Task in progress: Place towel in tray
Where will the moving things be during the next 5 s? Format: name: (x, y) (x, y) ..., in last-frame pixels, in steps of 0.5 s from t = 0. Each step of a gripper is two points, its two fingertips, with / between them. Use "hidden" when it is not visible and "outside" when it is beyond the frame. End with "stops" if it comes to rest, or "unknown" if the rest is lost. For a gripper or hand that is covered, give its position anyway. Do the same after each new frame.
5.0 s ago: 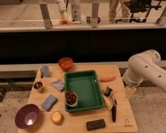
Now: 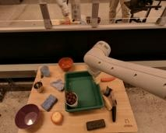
robot's right gripper: (98, 81)/(86, 67) (94, 80)/(82, 66) (90, 80)/(78, 67) (87, 81)/(74, 68) (83, 82)/(69, 70) (81, 82)/(67, 72) (79, 83)/(65, 73) (77, 83)/(62, 75) (75, 82)/(60, 76) (73, 83)/(58, 77) (73, 81)/(57, 78)

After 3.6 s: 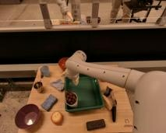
crumpled light blue towel: (58, 85) (58, 85) (58, 85) (58, 85) (58, 85) (58, 85) (58, 84) (58, 84) (58, 83) (58, 82) (58, 81)
robot's right gripper: (77, 83)/(62, 75) (74, 83)/(59, 76) (72, 83)/(57, 77) (73, 80)/(56, 79) (69, 76)/(53, 79) (66, 73)/(50, 79) (63, 73)/(51, 82) (62, 77)/(51, 88) (63, 80)/(52, 91) (62, 82)/(52, 91) (58, 85)/(55, 88)

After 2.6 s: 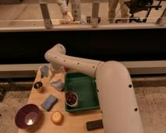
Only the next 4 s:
crumpled light blue towel: (58, 85) (58, 84) (58, 83) (58, 83) (58, 82) (58, 81) (58, 81) stops
robot's right gripper: (65, 73)/(50, 79) (63, 74)/(51, 83) (62, 78)/(51, 88) (63, 81)/(52, 91) (61, 82)/(53, 90) (57, 85)/(56, 87) (56, 83)/(55, 84) (57, 80)/(56, 80) (60, 78)/(60, 79)

